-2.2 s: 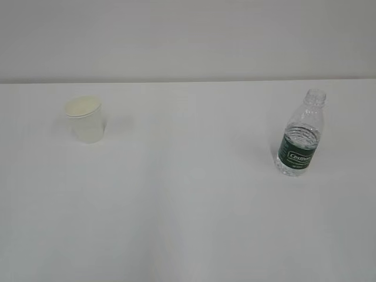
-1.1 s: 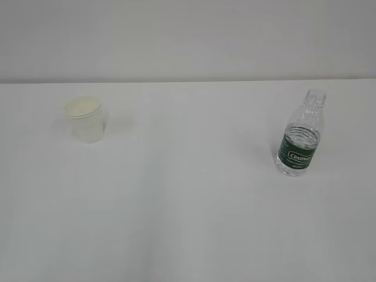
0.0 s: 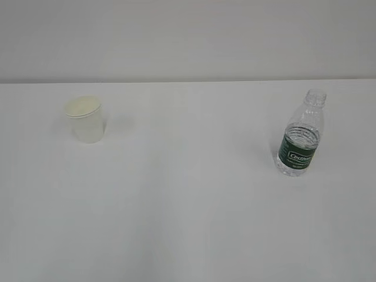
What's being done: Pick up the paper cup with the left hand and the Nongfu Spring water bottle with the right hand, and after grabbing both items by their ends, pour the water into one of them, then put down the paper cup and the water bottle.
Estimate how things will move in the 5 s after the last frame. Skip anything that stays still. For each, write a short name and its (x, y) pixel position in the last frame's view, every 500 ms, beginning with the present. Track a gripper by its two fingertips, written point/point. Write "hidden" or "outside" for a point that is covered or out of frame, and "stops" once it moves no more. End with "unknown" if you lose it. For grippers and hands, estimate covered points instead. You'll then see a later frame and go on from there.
robot's left gripper: outside outside outside outside outside outside outside outside outside/(6, 126) outside/(29, 146) (8, 178)/(37, 182)
robot's right gripper: outside outside outside outside outside outside outside outside (369, 116)/outside (343, 133)/outside (329, 149)/(362, 141)

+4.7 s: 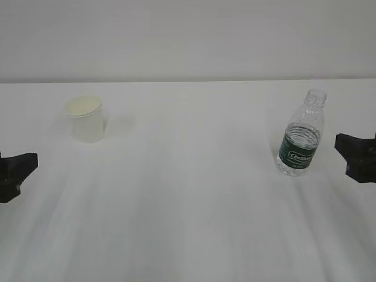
robot's left gripper: (3, 153)/(32, 157) (25, 197)/(52, 205) (28, 201)/(53, 209) (16, 200)/(43, 203) (27, 175)/(53, 179) (39, 167)/(66, 171) (44, 153)/(76, 157) (50, 139)/(82, 141) (50, 138)/(82, 140) (45, 140)/(77, 143) (49, 152)/(80, 156)
robot's right gripper: (339, 144)/(372, 139) (321, 162)/(352, 153) (333, 169)/(365, 163) (340, 172)/(372, 169) (334, 188)/(366, 185) (327, 179)/(358, 175) (317, 181)/(348, 177) (311, 168)/(343, 164) (307, 161)/(339, 157) (295, 166)/(325, 162) (292, 155)/(322, 152)

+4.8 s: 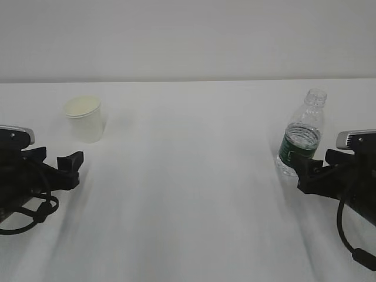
clear water bottle with green label: (301, 136) (301, 136) (301, 135) (300, 135) (301, 134) (299, 134) (294, 130) (297, 118) stops
robot's left gripper: (49, 153)/(80, 156) (49, 152)/(80, 155) (50, 152)/(80, 155) (50, 152)/(80, 155) (50, 152)/(80, 155) (50, 152)/(80, 155) (53, 152)/(83, 156) (55, 152)/(84, 156) (70, 134)/(98, 138) (80, 131)/(106, 134) (75, 126)/(101, 128)
robot's right gripper: (293, 159)/(323, 156) (288, 156)/(318, 153) (282, 155)/(310, 152) (277, 145)/(304, 142) (274, 143)/(301, 140) (276, 144)/(297, 141) (269, 145)/(290, 140) (273, 132)/(294, 123) stops

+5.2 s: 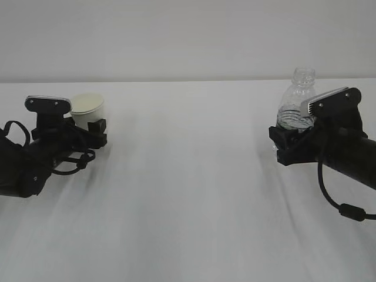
white paper cup: (89, 116) (89, 116) (90, 116) (88, 114) (82, 106) (94, 108) (125, 130) (153, 146) (178, 156) (208, 154) (212, 150)
clear water bottle with green label: (295, 117) (294, 118) (293, 118) (293, 118) (293, 118) (295, 115) (302, 103) (308, 96) (324, 92) (320, 97) (319, 93)
robot's left gripper: (79, 121)/(104, 123) (86, 121)/(111, 123) (91, 121)/(112, 123) (90, 121)/(110, 123) (85, 111)/(105, 115) (98, 111)/(117, 118) (139, 133)/(151, 146) (173, 153)/(183, 172) (194, 164)/(202, 186) (221, 159)/(230, 185) (224, 154)/(235, 178)
robot's right gripper: (271, 133)/(293, 124) (271, 133)/(292, 124) (270, 133)/(291, 124) (270, 134)/(291, 124) (270, 134)/(291, 124) (270, 136)/(290, 126) (277, 119)/(298, 105) (285, 120)/(306, 102) (302, 118)/(324, 96) (299, 124)/(319, 99) (303, 116)/(323, 90)

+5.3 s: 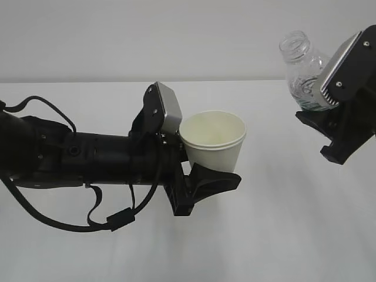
white paper cup: (213, 148) (212, 150) (214, 152) (217, 154) (217, 155) (217, 155) (218, 160) (219, 165) (221, 173) (222, 175) (222, 177)
clear water bottle with green label: (318, 90) (308, 96) (303, 99) (296, 88) (285, 96) (278, 106) (280, 113) (282, 118) (281, 118) (278, 108) (277, 106)
robot's left gripper: (225, 155)/(237, 179) (223, 158)/(235, 181) (229, 159)/(240, 184) (232, 161)/(243, 187) (232, 162)/(243, 187) (232, 162)/(243, 187) (232, 165)/(242, 190) (233, 172)/(242, 199) (236, 179)/(243, 209) (238, 181)/(244, 211) (240, 181)/(246, 211)
robot's right gripper: (300, 116)/(318, 88) (290, 119)/(304, 89) (289, 122)/(301, 91) (273, 114)/(290, 85) (267, 115)/(284, 87) (254, 131)/(271, 107) (260, 134)/(274, 106) (263, 136)/(274, 105) (261, 132)/(268, 100) (261, 120)/(268, 87) (261, 117)/(266, 83)

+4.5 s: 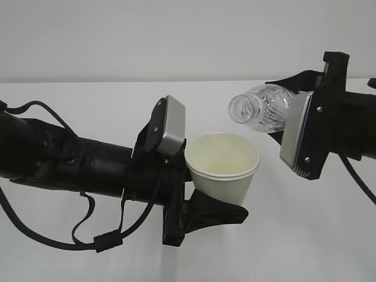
white paper cup: (222, 175) (222, 177) (222, 179) (222, 181) (222, 184) stops
clear water bottle with green label: (278, 108) (277, 106) (276, 104) (274, 103) (272, 104) (272, 103) (271, 102) stops
robot's left gripper: (238, 181)/(244, 211) (240, 181)/(246, 211) (242, 181)/(248, 212) (242, 187)/(246, 220) (240, 190)/(244, 223) stops
robot's right gripper: (261, 120)/(268, 87) (261, 117)/(266, 83) (261, 113)/(265, 80) (263, 106)/(267, 72) (263, 104)/(266, 70) (263, 102)/(265, 69) (263, 99)/(265, 67) stops

